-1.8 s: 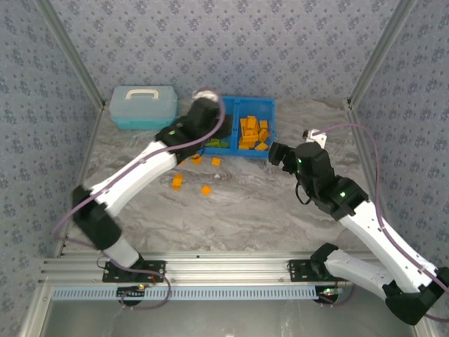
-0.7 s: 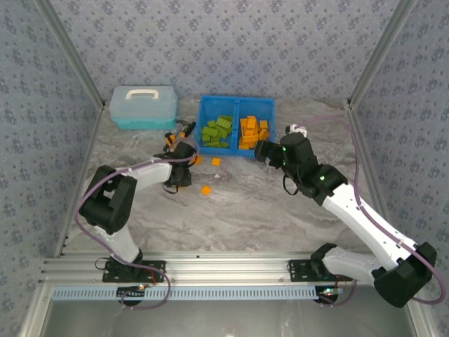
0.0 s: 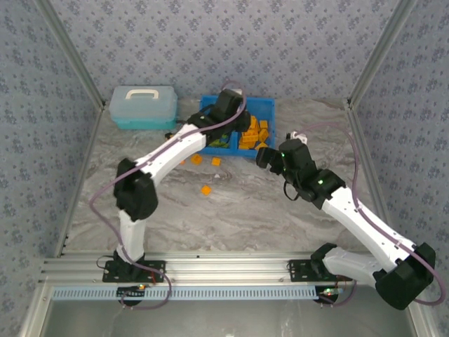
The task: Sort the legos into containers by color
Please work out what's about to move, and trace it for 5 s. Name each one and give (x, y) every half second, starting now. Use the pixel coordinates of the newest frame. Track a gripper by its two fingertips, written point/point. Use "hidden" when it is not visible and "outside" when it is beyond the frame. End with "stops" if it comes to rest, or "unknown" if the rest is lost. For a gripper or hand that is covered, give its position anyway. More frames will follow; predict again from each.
long orange lego brick: (250, 121) (262, 130) stops
small orange lego brick: (206, 190) (206, 190) (206, 190) (206, 190) hidden hidden hidden hidden (250, 131) stops
robot's left gripper: (238, 119)/(245, 119) (253, 117)/(264, 117) (248, 113)/(266, 114) (202, 168)/(220, 173) (193, 186)/(208, 192) (198, 187)/(209, 190) (201, 183)/(208, 184) (242, 114)/(250, 116) (253, 113)/(267, 117) (211, 119)/(228, 122) (182, 162)/(198, 165)
robot's right gripper: (263, 152)/(289, 159) (270, 157)/(295, 165) (271, 157)/(296, 165) (267, 156)/(292, 164) (266, 155)/(290, 163) (265, 154)/(290, 162) (264, 153)/(289, 161) (265, 153)/(290, 160) (269, 153)/(294, 161) (268, 153)/(293, 161) (263, 154)/(287, 162)

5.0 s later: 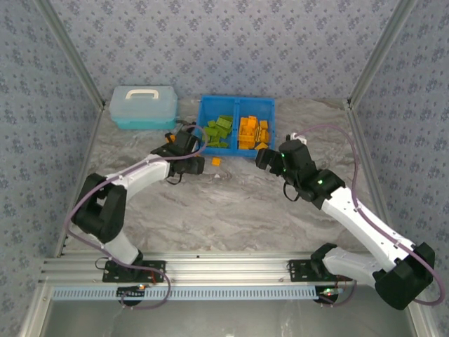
orange lego brick: (196, 159) hidden hidden hidden (219, 136) (249, 109) hidden hidden hidden (262, 124) (262, 124)
robot's left gripper: (182, 162)/(198, 165) (185, 159)/(203, 164) (191, 160)/(204, 164) (194, 163)/(203, 165) (203, 150)/(212, 153) (246, 107)/(255, 108) (253, 113)/(268, 115) (238, 119)/(256, 124) (204, 171)/(221, 176) (205, 166)/(221, 170) (210, 162)/(219, 164)

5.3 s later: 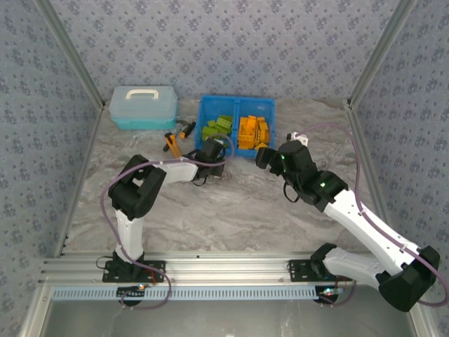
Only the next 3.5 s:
square orange lego brick: hidden (222, 148) (232, 141) (242, 134) (253, 126) stops
robot's left gripper: (212, 163)/(220, 165) (218, 152)/(226, 154) (249, 106)/(258, 109) (252, 107)/(269, 113) (171, 120)/(199, 124) (121, 165)/(147, 160) (121, 167)/(145, 163) (123, 163)/(147, 159)
robot's right gripper: (263, 152)/(289, 159) (264, 151)/(290, 158) (270, 149)/(295, 158) (276, 155)/(301, 164) (307, 156)/(331, 165) (303, 163)/(327, 167) (299, 161)/(322, 163) (299, 161)/(322, 162)

